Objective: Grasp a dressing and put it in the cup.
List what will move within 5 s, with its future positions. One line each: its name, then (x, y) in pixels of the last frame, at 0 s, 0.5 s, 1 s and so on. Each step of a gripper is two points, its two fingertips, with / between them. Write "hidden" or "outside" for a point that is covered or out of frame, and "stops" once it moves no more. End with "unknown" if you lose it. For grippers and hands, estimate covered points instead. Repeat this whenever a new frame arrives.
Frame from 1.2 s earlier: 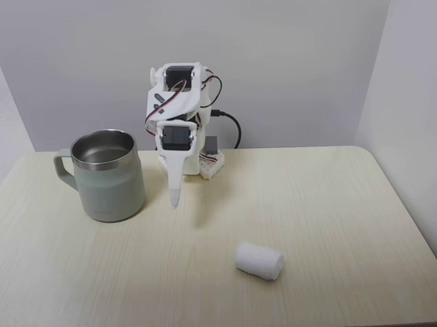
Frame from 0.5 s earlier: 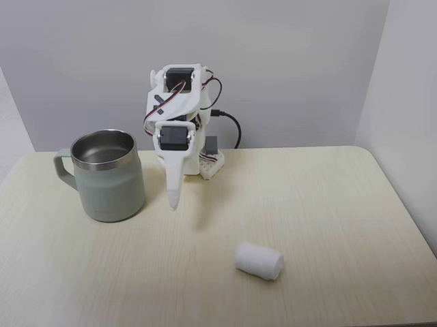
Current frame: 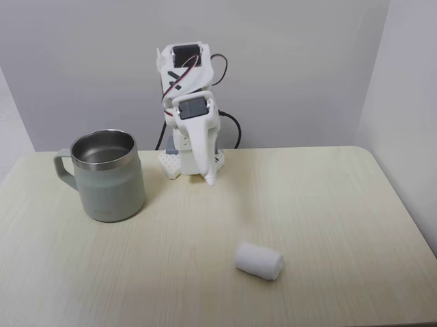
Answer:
white gauze roll: (259, 261) (259, 261) (259, 261) (260, 261) (261, 260) (192, 201) (111, 136) (61, 119) (91, 118) (90, 128) hidden
white robot gripper: (212, 184)/(210, 179) (229, 223)/(227, 209) (246, 262)/(244, 238) (254, 270)/(251, 247) (258, 271)/(255, 251) (181, 212)/(191, 195) (93, 149)/(116, 135) (51, 134)/(71, 120) (81, 129)/(98, 117) (70, 129)/(99, 118) (55, 123)/(94, 119)

